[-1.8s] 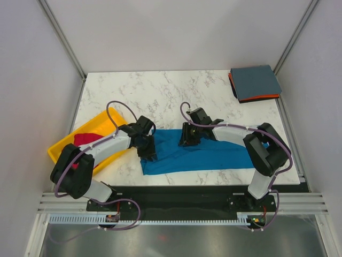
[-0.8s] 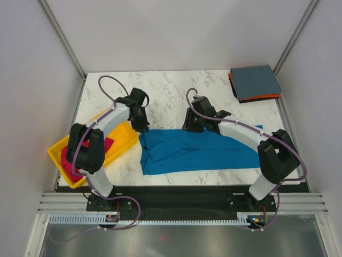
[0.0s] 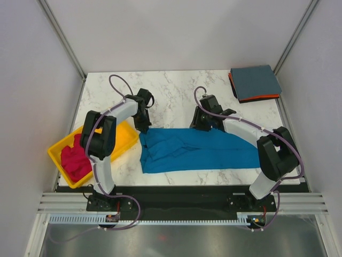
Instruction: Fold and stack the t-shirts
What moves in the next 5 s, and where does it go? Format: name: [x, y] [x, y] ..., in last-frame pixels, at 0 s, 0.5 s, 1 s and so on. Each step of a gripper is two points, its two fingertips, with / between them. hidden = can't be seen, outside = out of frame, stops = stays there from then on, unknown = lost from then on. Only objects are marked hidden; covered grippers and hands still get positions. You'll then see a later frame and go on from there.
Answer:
blue t-shirt: [202, 150] [203, 145] [204, 137] [204, 137] [204, 135] [205, 130] [207, 126] [207, 125] [207, 125] [205, 126] [195, 130]
robot's left gripper: [145, 133]/[145, 133] [150, 122]/[150, 122] [164, 94]/[165, 94] [165, 107]/[165, 107] [163, 123]/[163, 123] [171, 101]/[171, 101] [171, 90]/[171, 90] [202, 112]/[202, 112] [207, 141]/[207, 141] [201, 144]/[201, 144] [179, 145]/[179, 145]
robot's right gripper: [191, 127]/[196, 128] [194, 121]/[199, 123] [202, 116]/[207, 118] [206, 119]/[212, 121] [208, 121]/[214, 123] [206, 121]/[213, 123] [205, 121]/[212, 123] [215, 122]/[221, 124] [218, 125]/[225, 126] [219, 125]/[226, 126] [219, 129]/[226, 131]

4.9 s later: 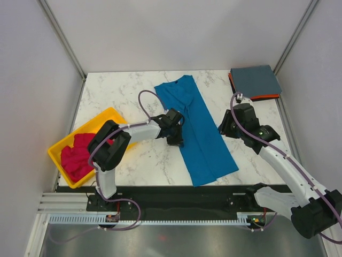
blue t-shirt: [196, 130] [188, 130] [186, 130] [185, 124] stops
robot's left gripper: [182, 145]/[182, 145] [166, 138]/[167, 138] [165, 103]/[165, 103] [168, 101]/[168, 101] [165, 103]/[167, 102] [168, 127]/[170, 127] [166, 163]/[167, 163] [164, 164]/[166, 164] [164, 162]/[167, 161] [162, 168]/[164, 168] [162, 169]/[165, 168]
robot's right gripper: [219, 128]/[226, 130] [215, 143]/[221, 143] [213, 148]/[219, 149] [211, 147]/[215, 147] [206, 144]/[211, 145] [205, 154]/[211, 155] [206, 163]/[211, 164] [210, 165]/[211, 165] [206, 165]/[211, 166] [207, 169]/[212, 169] [210, 169]/[210, 169]

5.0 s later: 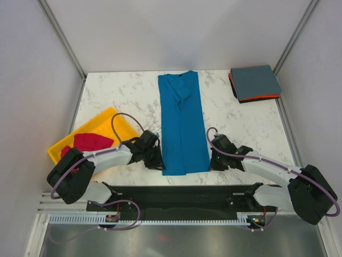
blue t-shirt: [184, 124] [185, 124] [185, 124] [185, 124] [185, 125] [185, 125] [185, 125] [184, 126] [184, 128] [183, 121] [182, 113]
robot's left gripper: [162, 169]/[165, 168] [160, 170]/[164, 169] [161, 171]/[165, 170] [165, 171]/[165, 171] [159, 171]/[162, 171] [158, 175]/[163, 174] [164, 175]/[165, 174] [162, 176]/[162, 176] [163, 177]/[163, 177] [169, 157]/[169, 157] [166, 125]/[166, 125]
robot's right gripper: [210, 169]/[210, 169] [212, 169]/[215, 169] [211, 168]/[213, 169] [213, 170]/[213, 170] [212, 173]/[213, 174] [207, 165]/[211, 166] [209, 171]/[215, 171] [209, 173]/[209, 173] [209, 174]/[209, 174] [204, 152]/[204, 152] [201, 125]/[201, 125]

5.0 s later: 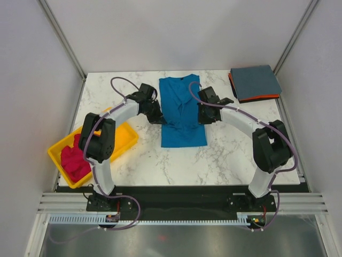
blue t-shirt: [182, 112] [182, 108] [182, 106] [182, 105] [182, 105] [182, 108] [182, 119] stops
robot's left gripper: [166, 123]/[166, 123] [164, 110]/[164, 110] [162, 105]/[164, 103] [161, 122]/[167, 120] [159, 133]/[165, 131] [163, 135]/[163, 135] [157, 148]/[159, 148] [166, 126]/[169, 126] [163, 120]/[166, 119] [160, 120]/[165, 119] [158, 153]/[166, 152]
robot's right gripper: [201, 123]/[201, 123] [203, 108]/[203, 108] [200, 100]/[202, 100] [206, 117]/[211, 118] [205, 128]/[210, 129] [207, 133]/[207, 133] [207, 146]/[208, 146] [208, 130]/[210, 130] [208, 131]/[210, 131] [209, 138]/[213, 139] [208, 149]/[214, 151]

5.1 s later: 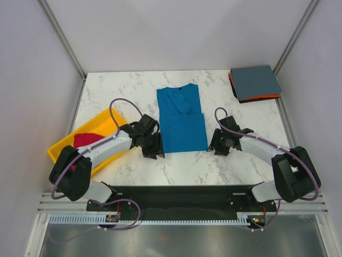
blue t-shirt: [182, 119] [182, 119] [182, 120] [182, 121] [182, 123] [181, 125] [181, 125] [181, 126] [181, 129] [180, 126] [180, 119]
robot's left gripper: [157, 157]/[164, 156] [161, 158]/[168, 156] [162, 156]/[167, 154] [164, 153]/[164, 153] [161, 156]/[161, 156] [157, 163]/[160, 162] [158, 163]/[164, 160] [164, 160]/[164, 160] [164, 161]/[164, 161] [166, 151]/[166, 151] [161, 117]/[161, 117]
robot's right gripper: [207, 150]/[214, 153] [205, 148]/[211, 152] [203, 147]/[208, 150] [205, 148]/[206, 149] [205, 154]/[205, 154] [206, 156]/[206, 156] [206, 157]/[206, 157] [206, 157]/[206, 157] [209, 157]/[209, 157] [209, 140]/[209, 140] [202, 108]/[202, 108]

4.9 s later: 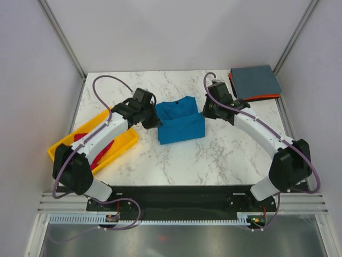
blue t-shirt: [180, 120] [178, 114] [176, 112] [176, 112] [176, 111] [176, 111] [178, 111] [182, 117] stops
robot's left gripper: [161, 125]/[161, 125] [160, 97]/[160, 97] [150, 97]/[153, 95] [160, 102]/[162, 101] [158, 98]/[160, 97] [158, 92]/[161, 91] [164, 123]/[167, 123] [160, 131]/[162, 131] [167, 107]/[169, 107] [167, 107]/[169, 106] [162, 95]/[165, 94]
robot's right gripper: [203, 114]/[203, 114] [195, 91]/[195, 91] [192, 92]/[198, 93] [194, 103]/[199, 103] [195, 104]/[198, 104] [196, 106]/[201, 106] [199, 121]/[201, 121] [203, 129]/[203, 129] [202, 114]/[204, 114] [198, 106]/[200, 107] [200, 96]/[206, 96]

